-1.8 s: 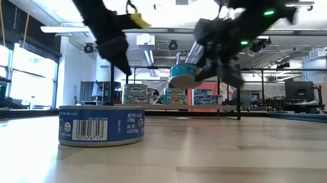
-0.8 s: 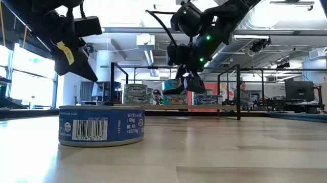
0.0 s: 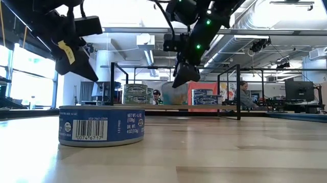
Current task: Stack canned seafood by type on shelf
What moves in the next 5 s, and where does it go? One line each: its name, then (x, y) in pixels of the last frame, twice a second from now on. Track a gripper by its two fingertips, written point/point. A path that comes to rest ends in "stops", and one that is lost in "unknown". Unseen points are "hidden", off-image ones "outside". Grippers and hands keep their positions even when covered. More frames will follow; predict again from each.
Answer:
teal tuna can: (175, 94) (173, 114) (174, 115) (169, 116) (162, 116) (163, 116) (169, 114) (178, 107) (181, 105) (181, 101) (178, 89)
robot's left gripper: (97, 79)/(97, 79) (99, 79)/(99, 79) (146, 90)/(146, 90) (150, 117)/(150, 117) (140, 101)/(140, 102) (157, 111)/(151, 118) (165, 107)/(164, 107) (178, 94)/(178, 94) (182, 89)/(182, 89) (150, 78)/(150, 78) (130, 75)/(130, 76)
robot's right gripper: (175, 87)/(175, 76) (174, 90)/(174, 83) (204, 121)/(204, 114) (190, 113)/(188, 113) (196, 107)/(192, 107) (191, 100)/(187, 97) (193, 104)/(182, 89) (190, 112)/(181, 94) (183, 106)/(180, 96) (185, 101)/(184, 94) (171, 76)/(172, 71)

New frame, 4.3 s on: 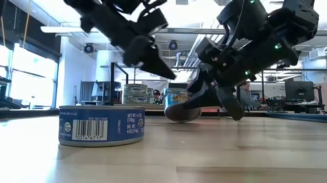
teal tuna can: (182, 106) (180, 94) (177, 82) (177, 85) (177, 86) (176, 89) stops
dark blue tuna can: (102, 126) (102, 126) (102, 126) (102, 126) (102, 126) (102, 126) (102, 126) (105, 126) (119, 126) (126, 122) (133, 118)
robot's left gripper: (176, 79)/(176, 80) (129, 79)/(129, 79) (132, 66)/(132, 66) (133, 63)/(134, 64) (133, 63)/(133, 64) (133, 63)/(133, 64) (133, 63)/(133, 64) (102, 70)/(100, 69) (120, 113)/(120, 113) (100, 86)/(100, 86) (147, 109)/(147, 109)
robot's right gripper: (184, 106)/(182, 100) (170, 73)/(170, 68) (174, 82)/(174, 77) (175, 85)/(175, 80) (174, 87)/(175, 79) (172, 88)/(173, 80) (169, 83)/(173, 76) (165, 76)/(157, 84) (172, 86)/(167, 91) (169, 101)/(165, 105) (179, 118)/(174, 119)

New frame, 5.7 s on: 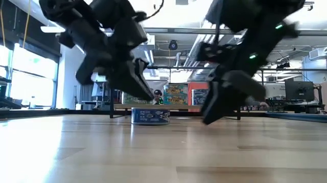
dark blue tuna can: (151, 116) (150, 116) (163, 113) (174, 94) (185, 73) (196, 51) (209, 71) (210, 87) (210, 90) stops
robot's left gripper: (153, 98)/(152, 99) (157, 109)/(153, 115) (161, 109)/(161, 109) (178, 87)/(178, 87) (181, 82)/(181, 82) (156, 81)/(156, 81) (147, 85)/(147, 85) (148, 85)/(148, 85) (148, 85)/(148, 85) (152, 72)/(152, 72) (164, 56)/(164, 56)
robot's right gripper: (203, 124)/(200, 116) (262, 80)/(263, 72) (241, 88)/(239, 81) (209, 98)/(200, 83) (186, 104)/(181, 90) (198, 52)/(198, 48) (208, 72)/(208, 68) (209, 90)/(209, 84) (203, 78)/(205, 72) (243, 40)/(231, 52) (274, 24)/(260, 36)

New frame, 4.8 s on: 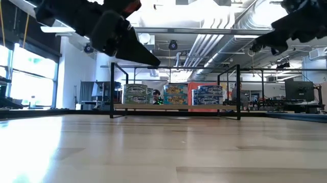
robot's left gripper: (159, 64)/(159, 64) (163, 46)/(163, 46) (126, 32)/(126, 32) (88, 29)/(88, 28) (81, 42)/(80, 42) stops
robot's right gripper: (270, 28)/(255, 42) (284, 34)/(270, 42) (275, 36)/(265, 43) (275, 36)/(265, 43) (275, 38)/(265, 45) (271, 40)/(262, 47) (260, 49)/(254, 54) (259, 52)/(253, 59) stops

